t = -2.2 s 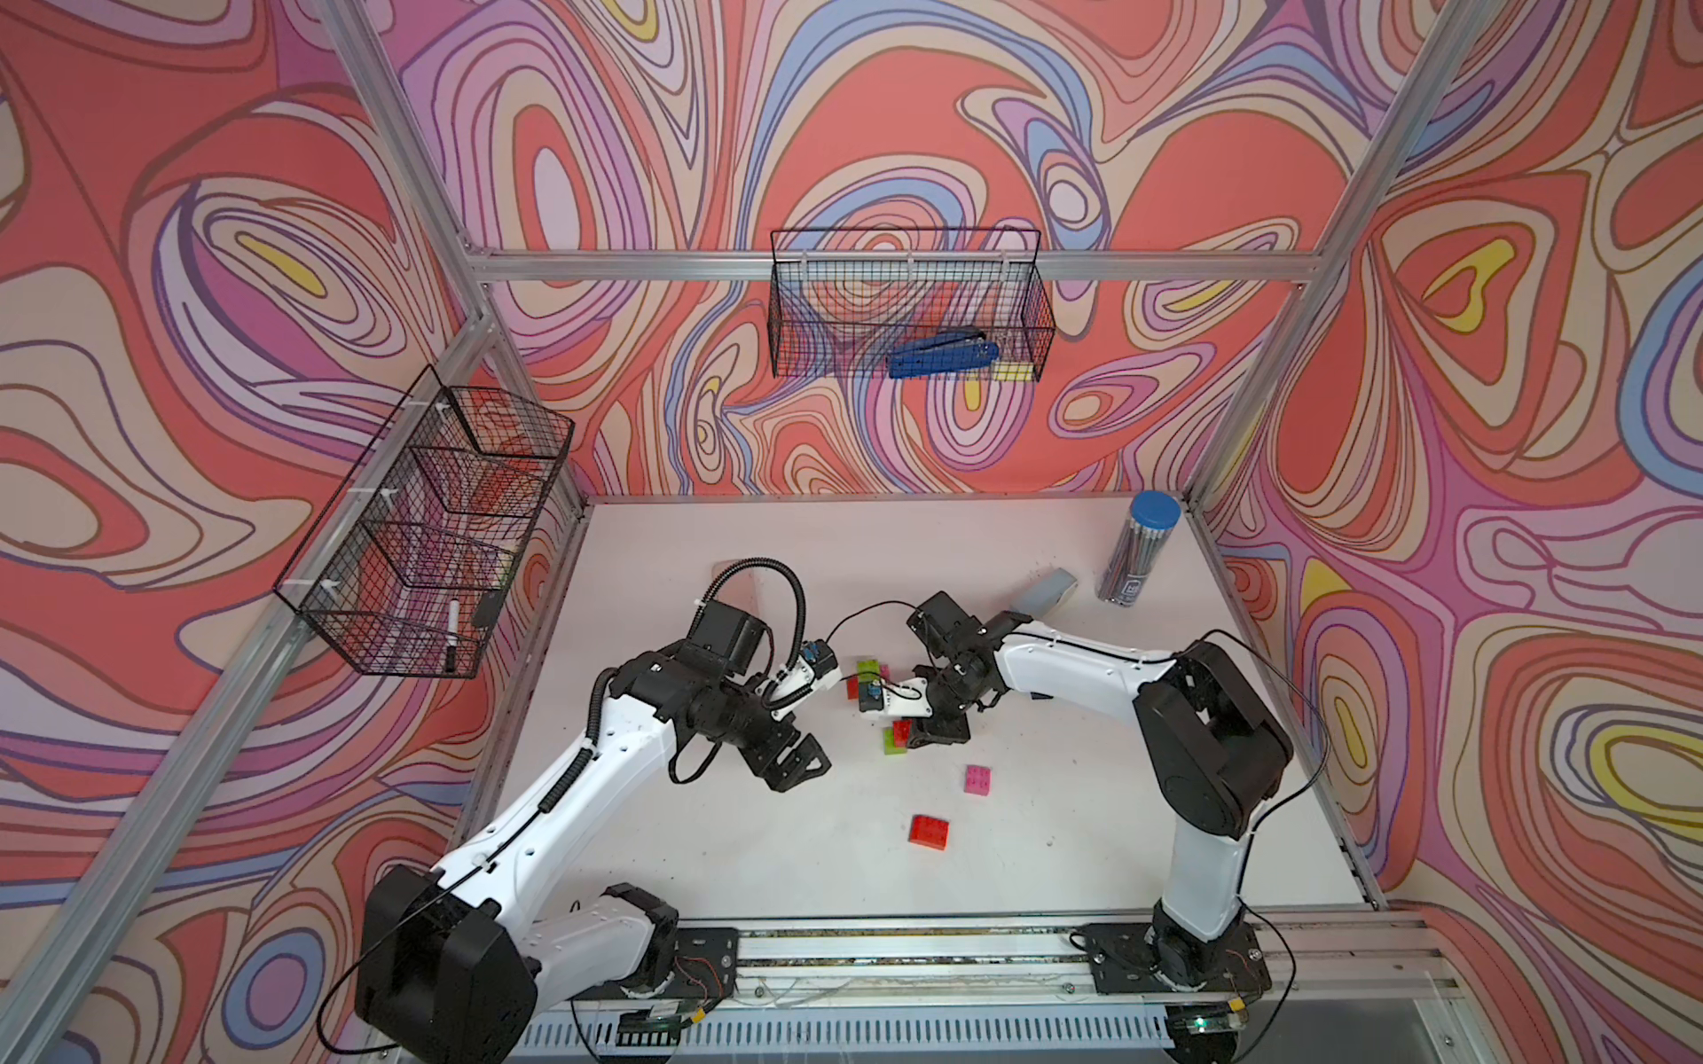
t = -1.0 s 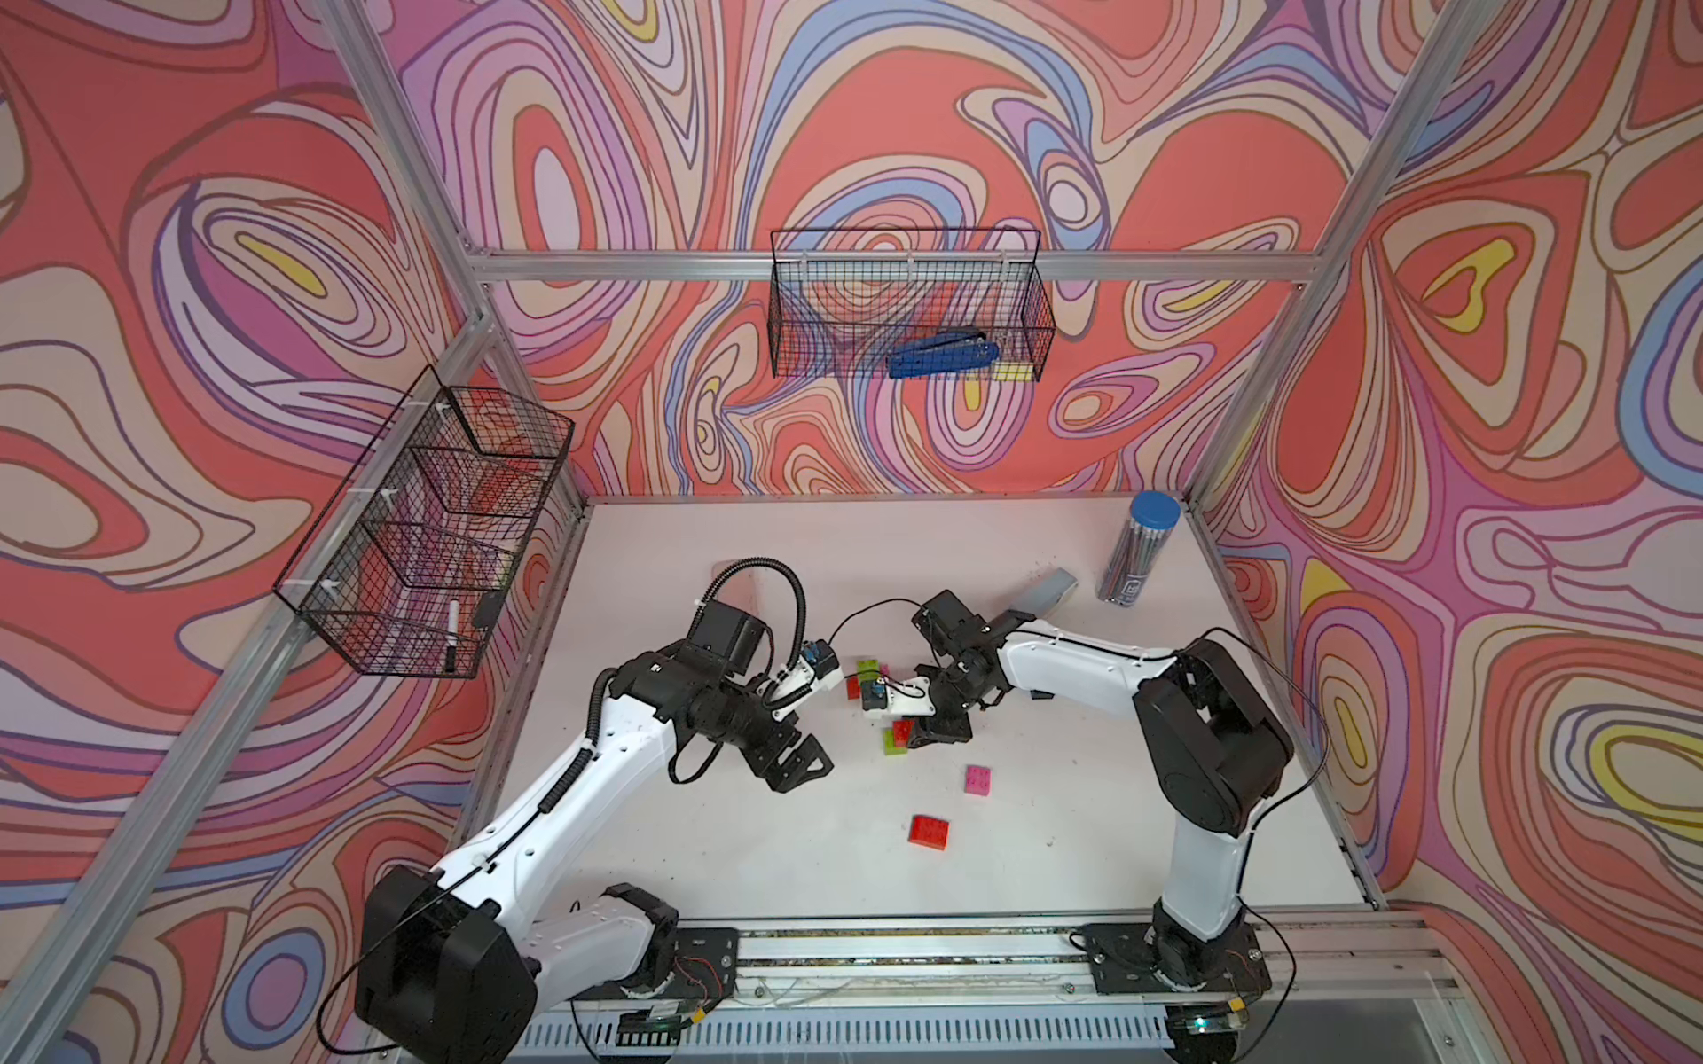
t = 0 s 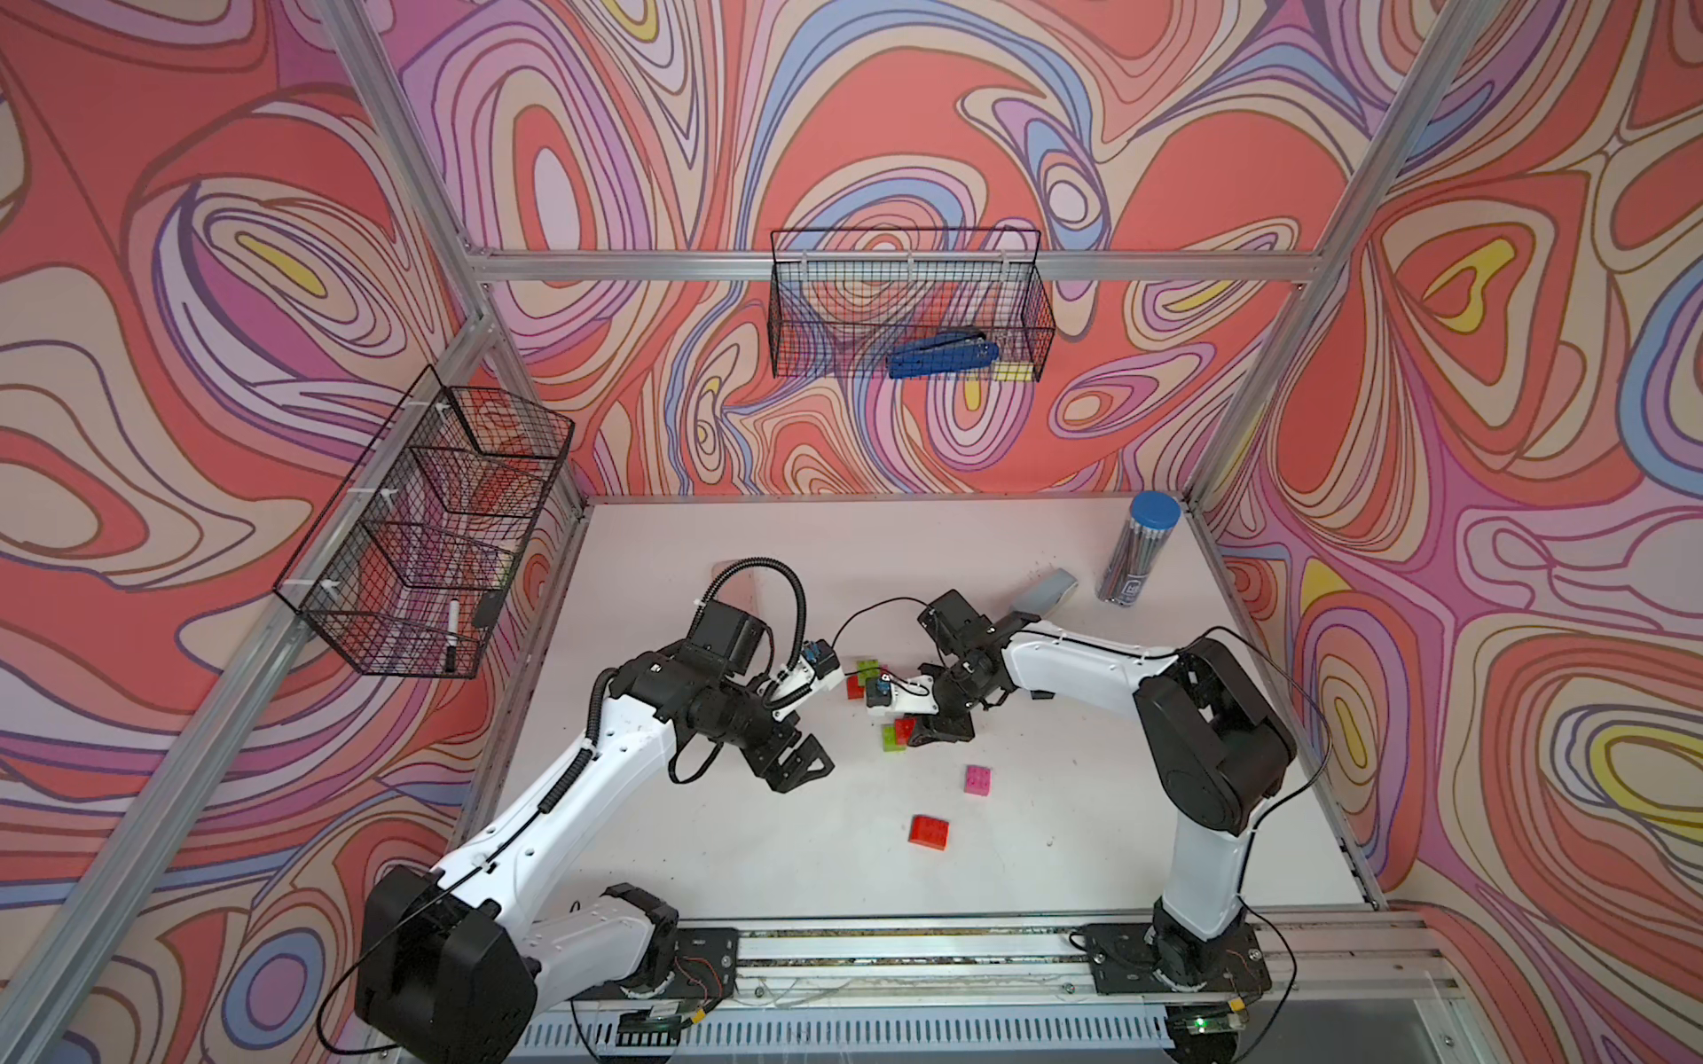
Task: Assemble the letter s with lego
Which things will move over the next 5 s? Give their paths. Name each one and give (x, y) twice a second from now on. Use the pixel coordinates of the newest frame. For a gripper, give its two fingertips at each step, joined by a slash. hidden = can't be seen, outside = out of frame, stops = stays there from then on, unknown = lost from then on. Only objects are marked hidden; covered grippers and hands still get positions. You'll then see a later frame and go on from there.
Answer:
red lego brick: (907, 729) (905, 729) (906, 729) (907, 729) (908, 729) (910, 729) (913, 731) (910, 731) (907, 734) (891, 692) (878, 665)
lime green lego brick: (894, 737) (892, 737) (891, 737) (891, 737) hidden hidden hidden hidden (891, 742) (876, 702) (862, 676)
robot's left gripper: (797, 723)/(829, 769) (797, 723)/(829, 768) (804, 723)/(831, 766) (862, 712)/(879, 756) (885, 712)/(897, 753) (891, 711)/(900, 752) (902, 718)/(908, 749) (901, 724)/(905, 747) (895, 728)/(899, 749) (880, 685)/(884, 707) (864, 657)/(868, 679)
robot's right gripper: (912, 744)/(909, 724) (909, 746)/(906, 722) (910, 751)/(908, 706) (927, 722)/(949, 681) (949, 700)/(987, 672) (957, 710)/(997, 691) (960, 717)/(1000, 701) (961, 715)/(1001, 699) (963, 715)/(1003, 699) (945, 708)/(978, 701) (913, 687)/(931, 696)

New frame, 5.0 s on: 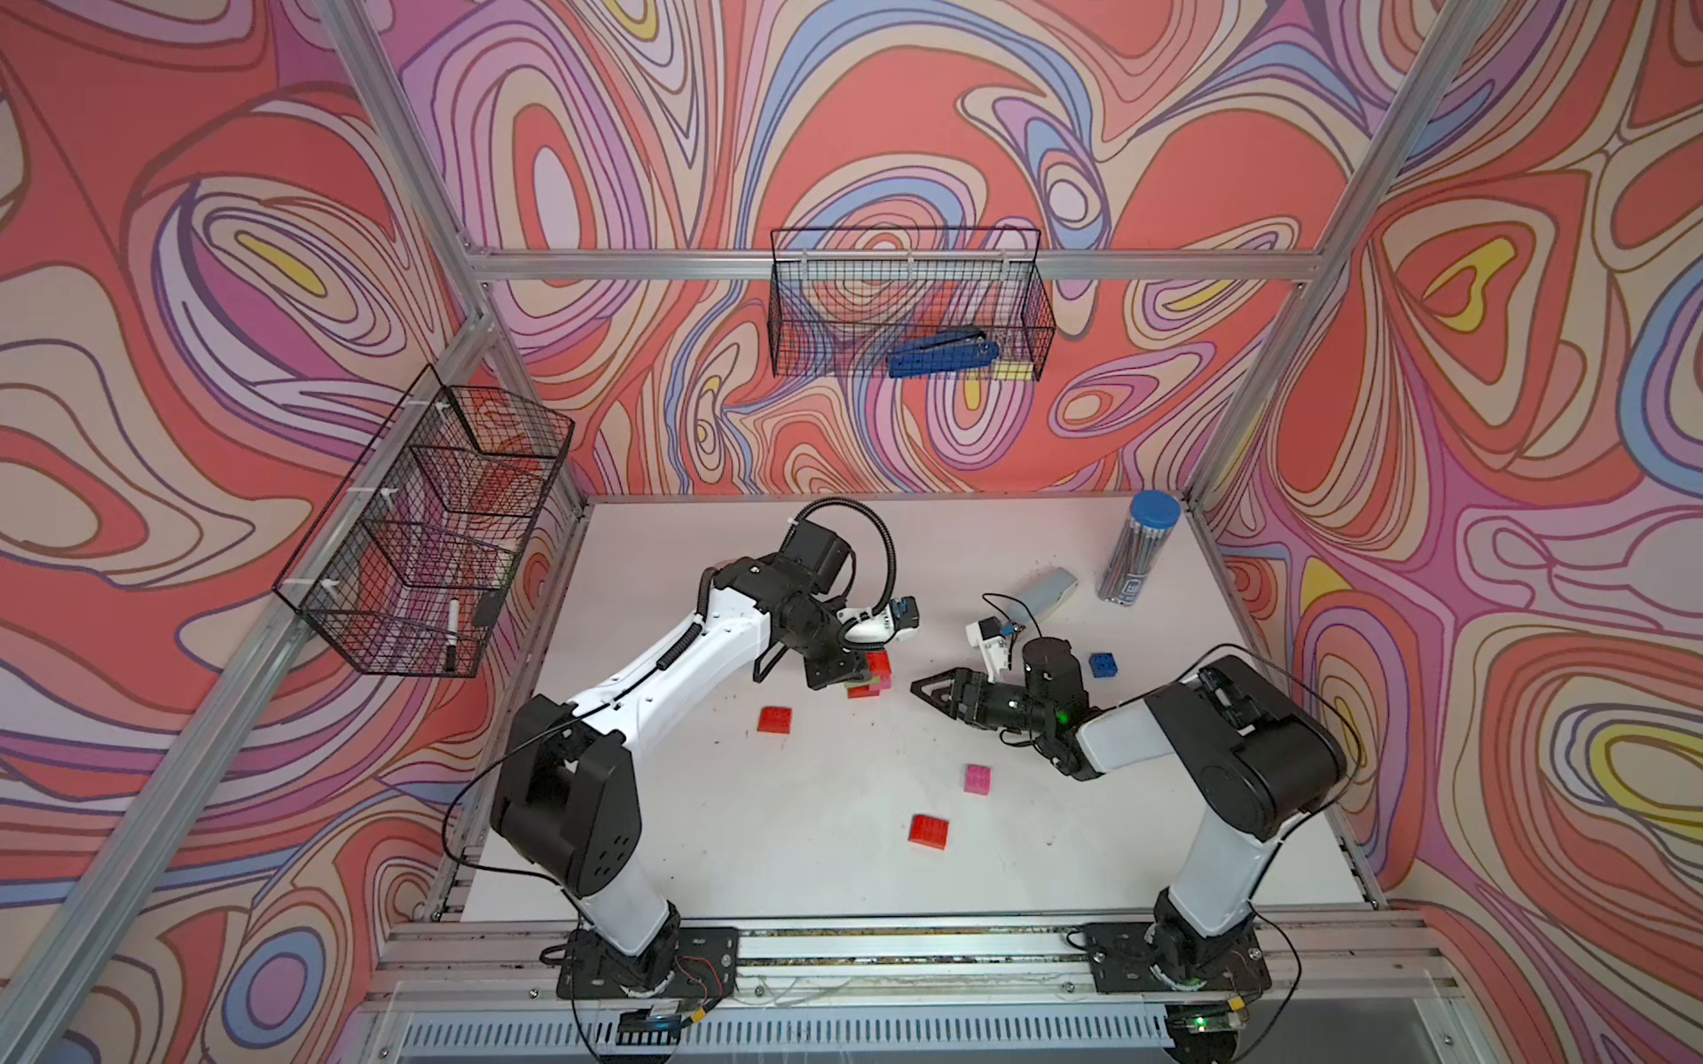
robot's right gripper: (913, 687)/(931, 696) (885, 673)/(896, 687) (875, 669)/(884, 682) stops

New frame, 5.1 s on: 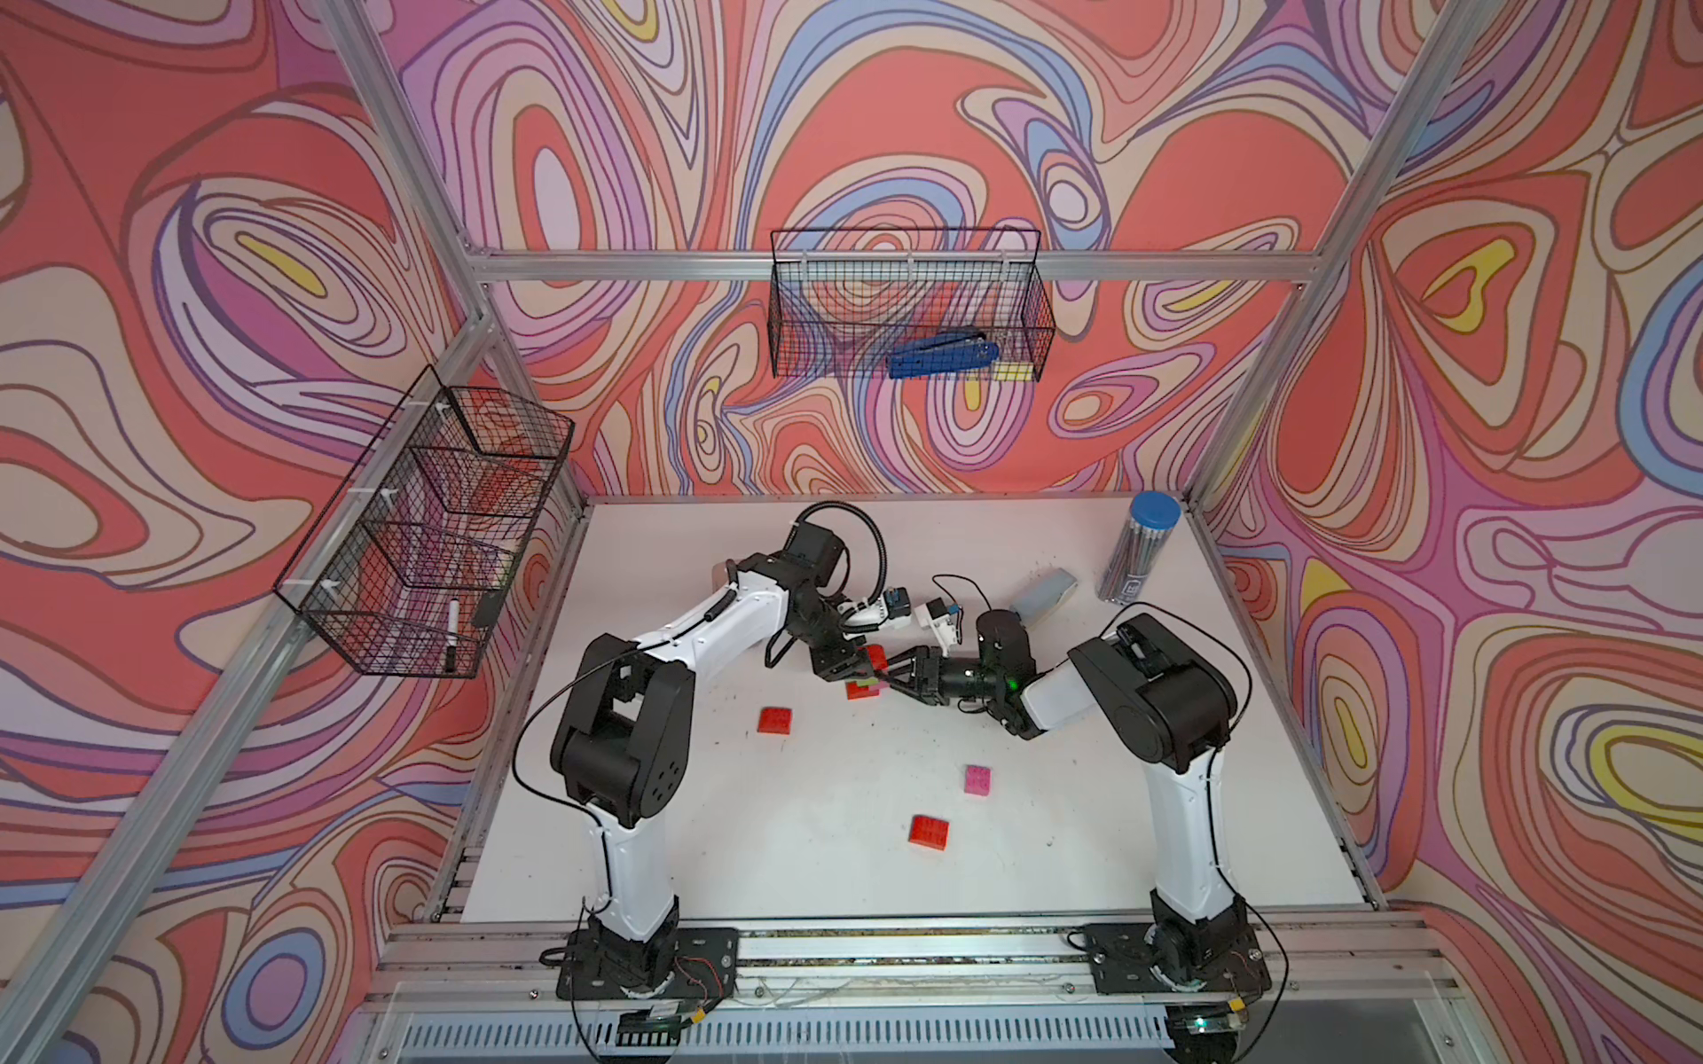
robot's left gripper: (864, 644)/(871, 676) (863, 642)/(871, 675) (864, 643)/(872, 674) (865, 642)/(872, 673) (865, 643)/(872, 672) (864, 647)/(870, 672) (863, 649)/(868, 672) (863, 651)/(868, 670) (865, 649)/(870, 671) (861, 623)/(872, 663) (830, 614)/(847, 659)
robot's right gripper: (874, 673)/(883, 681) (875, 673)/(885, 681) (878, 669)/(887, 680) (879, 668)/(889, 679) (880, 669)/(889, 677) (882, 668)/(892, 677) (884, 666)/(895, 676) (888, 668)/(900, 677) (891, 674)/(907, 681) (896, 686)/(917, 674) (874, 667)/(888, 634)

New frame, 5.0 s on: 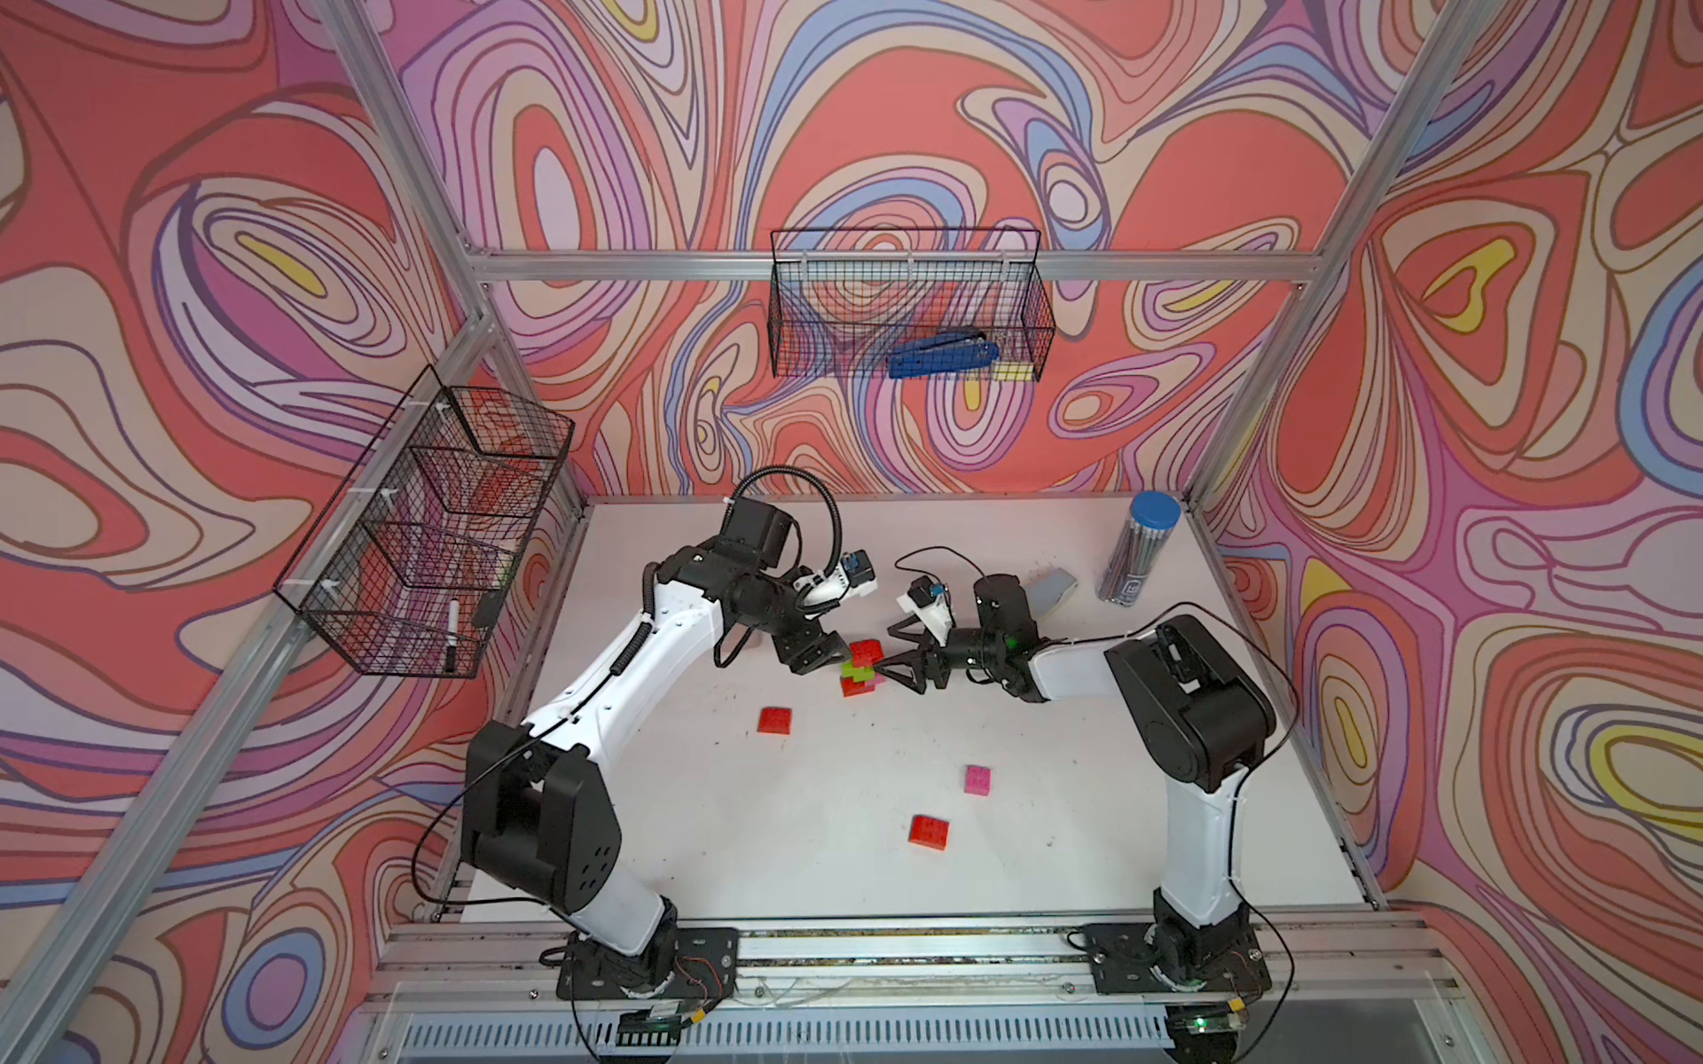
robot's left gripper: (831, 611)/(849, 657) (823, 631)/(841, 675) (822, 634)/(840, 678) (822, 638)/(840, 680) (820, 639)/(840, 681) (811, 634)/(834, 674) stops
robot's right gripper: (875, 666)/(889, 633) (866, 681)/(876, 651) (859, 688)/(866, 661) (864, 692)/(869, 675) (866, 695)/(871, 683) (855, 695)/(861, 695) (840, 683)/(846, 688) (837, 679)/(843, 687) (837, 675)/(845, 685) (844, 670)/(859, 682) (851, 674)/(875, 681)

